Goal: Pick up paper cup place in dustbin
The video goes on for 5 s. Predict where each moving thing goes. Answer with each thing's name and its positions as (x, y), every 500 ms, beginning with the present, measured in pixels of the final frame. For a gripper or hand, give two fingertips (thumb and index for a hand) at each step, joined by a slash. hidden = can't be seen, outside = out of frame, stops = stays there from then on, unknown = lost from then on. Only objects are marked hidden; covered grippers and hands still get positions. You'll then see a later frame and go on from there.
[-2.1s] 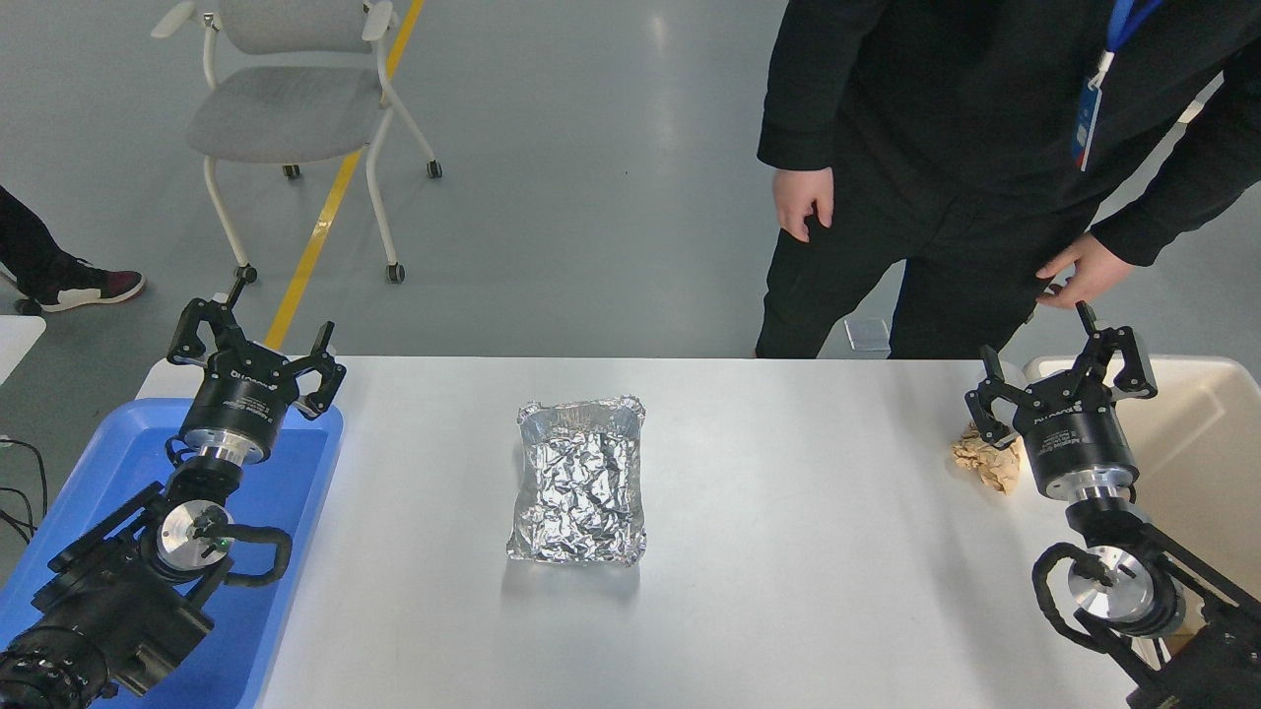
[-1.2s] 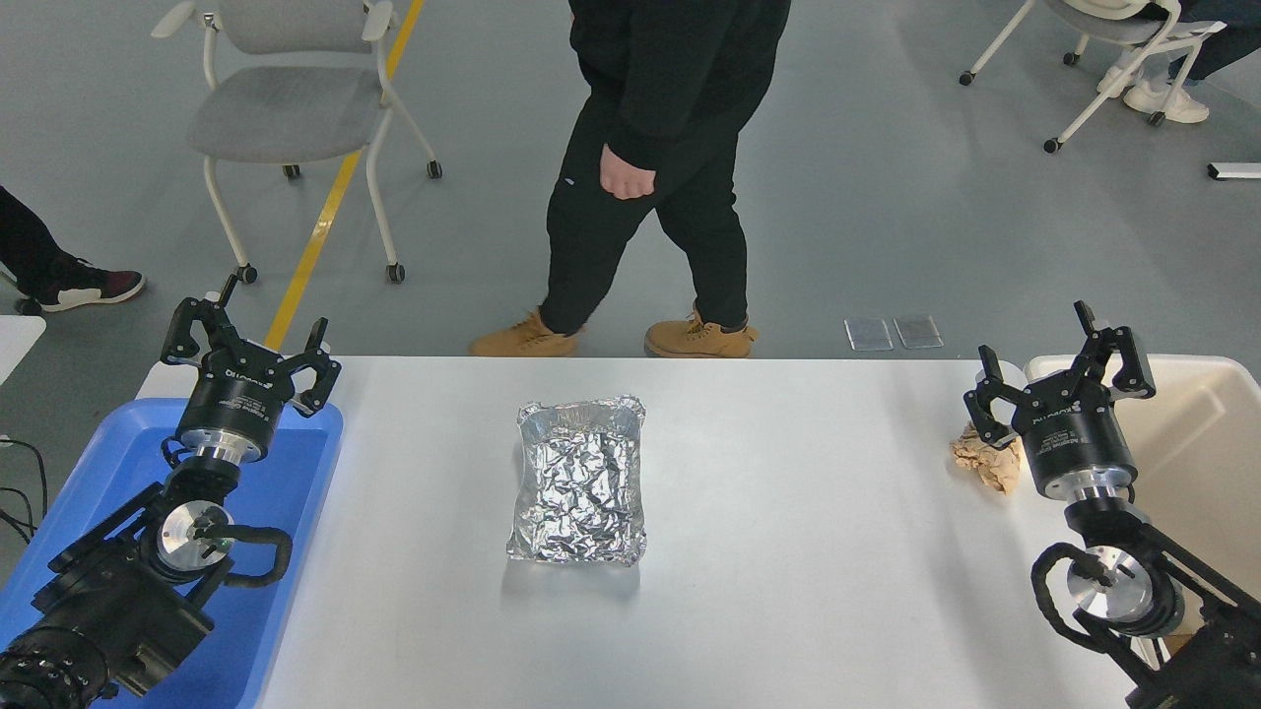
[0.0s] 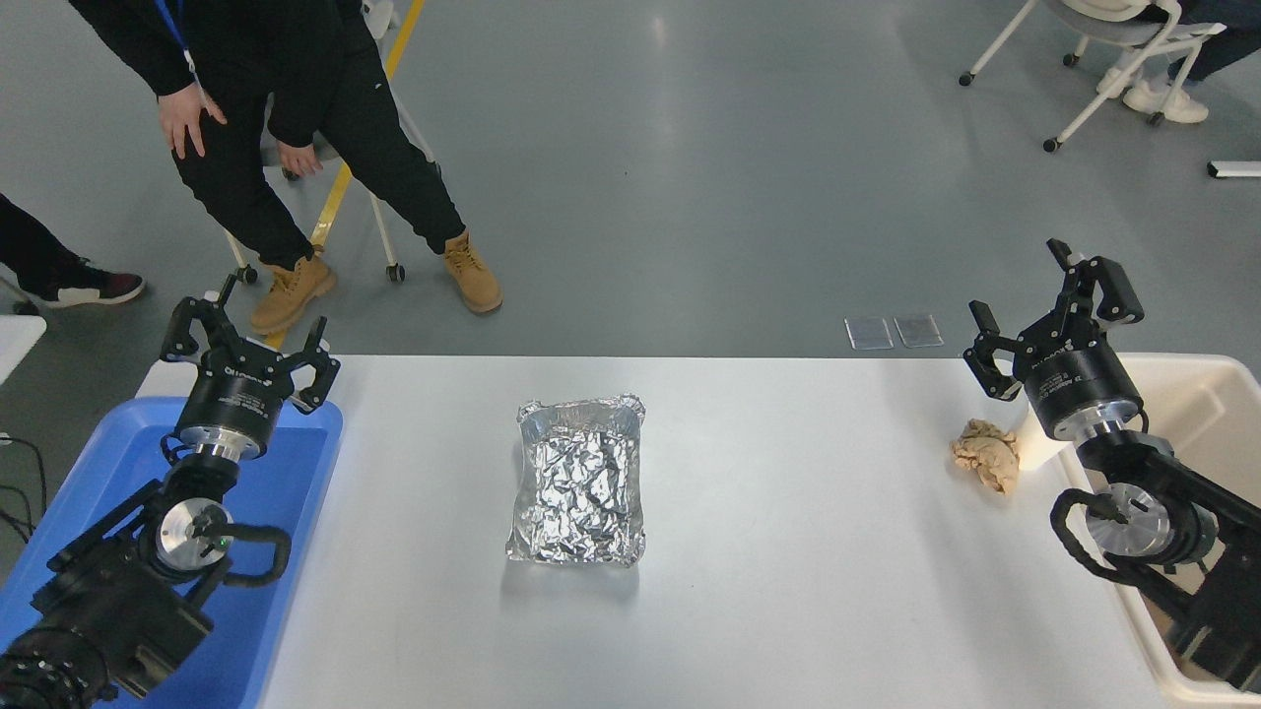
human hand on the left: (221, 122)/(201, 156) (235, 129)/(222, 151) (277, 111)/(273, 127) (313, 120)/(314, 137) (317, 154)/(319, 173) (253, 207)/(243, 233) (257, 233)/(246, 260) (230, 260)/(222, 282) (242, 248)/(239, 267) (274, 207)/(277, 225) (244, 177)/(242, 199)
human hand on the right: (315, 162)/(302, 173) (326, 154)/(313, 167) (314, 133)/(314, 148) (319, 133)/(328, 148) (354, 151)/(365, 166) (418, 174)/(435, 188) (376, 220)/(388, 237) (343, 250)/(354, 263) (315, 242)/(328, 258) (273, 202)/(286, 223) (250, 177)/(256, 195)
robot's right gripper: (1044, 242)/(974, 300) (1014, 167)/(1000, 242) (1084, 197)/(1130, 263) (1129, 199)/(1202, 260) (1103, 161)/(1183, 222) (1027, 216)/(1119, 272) (1020, 276)/(1113, 328) (1077, 333)/(1168, 377) (1096, 362)/(1174, 409) (1091, 389)/(1159, 441) (1065, 407)/(1125, 457)

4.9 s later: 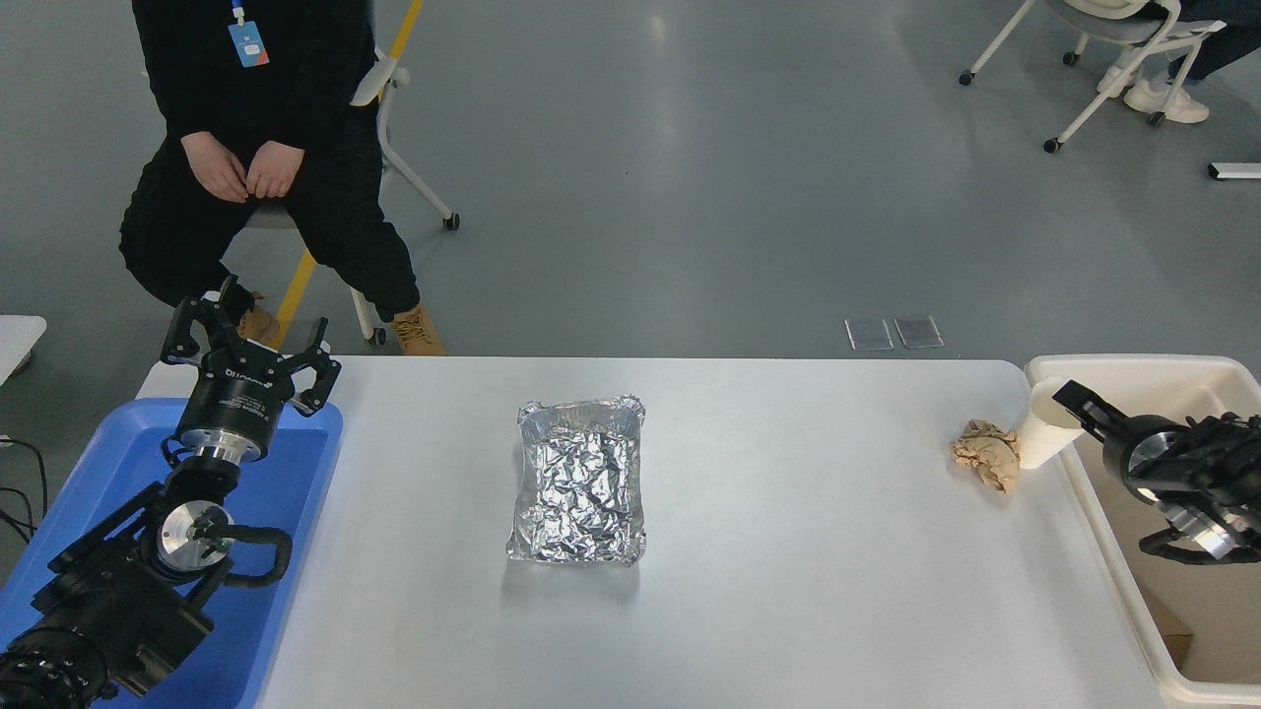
white paper cup: (1054, 421) (1054, 421) (1047, 426) (1043, 415) (1076, 349) (1121, 231) (1172, 148) (1253, 183) hidden (1237, 458) (1163, 536)
robot's right gripper: (1069, 405)/(1130, 455) (1061, 419)/(1099, 451) (1070, 439)/(1070, 439) (1058, 435)/(1058, 435) (1109, 372)/(1109, 372) (1168, 255)/(1168, 255) (1237, 150)/(1237, 150) outside outside outside (1246, 486)/outside

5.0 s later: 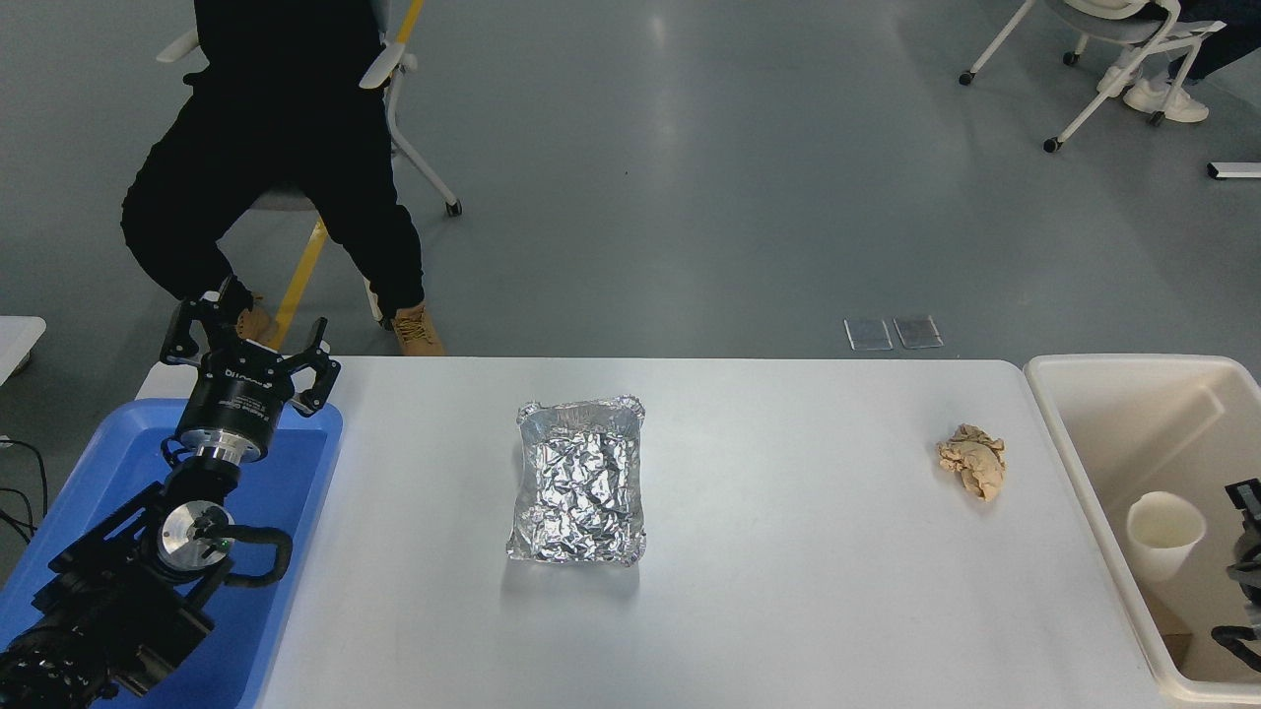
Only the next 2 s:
robot's right gripper: (1247, 485)/outside (1218, 378)/(1259, 450) (1033, 186)/(1085, 243) (867, 224)/(947, 258) (881, 349)/(982, 373)

